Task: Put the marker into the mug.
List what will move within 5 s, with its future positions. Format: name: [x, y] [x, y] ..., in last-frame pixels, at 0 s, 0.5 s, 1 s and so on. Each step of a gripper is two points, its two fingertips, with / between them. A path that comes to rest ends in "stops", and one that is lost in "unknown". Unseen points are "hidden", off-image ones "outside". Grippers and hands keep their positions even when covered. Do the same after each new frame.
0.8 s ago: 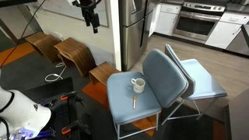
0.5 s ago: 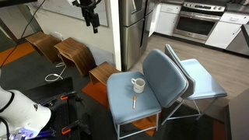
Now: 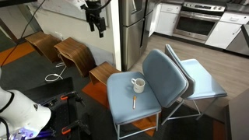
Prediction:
gripper: [102, 37]/[94, 32] [122, 59]/[110, 55] [126, 72]/[114, 67] [126, 74]/[115, 69] [132, 87]/[121, 84] [135, 96]/[124, 93] [139, 102]/[128, 101] [143, 103]/[132, 102] [145, 103]/[135, 102] [142, 104]/[132, 103] [138, 105]/[132, 105]

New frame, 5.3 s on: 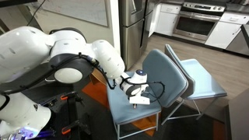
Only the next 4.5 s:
marker with orange cap: [135, 103] [138, 98] [141, 93] [140, 89] [138, 86] [138, 84] [139, 84] [140, 84] [140, 85] [139, 85]
gripper: [136, 104]/[134, 104] [137, 102]/[136, 102] [142, 95]/[141, 95] [140, 89]/[138, 89] [138, 86]/[137, 86] [138, 85]/[137, 85] [140, 85]/[138, 85] [143, 84]/[142, 84] [145, 84]/[140, 85] [147, 79]/[137, 80]

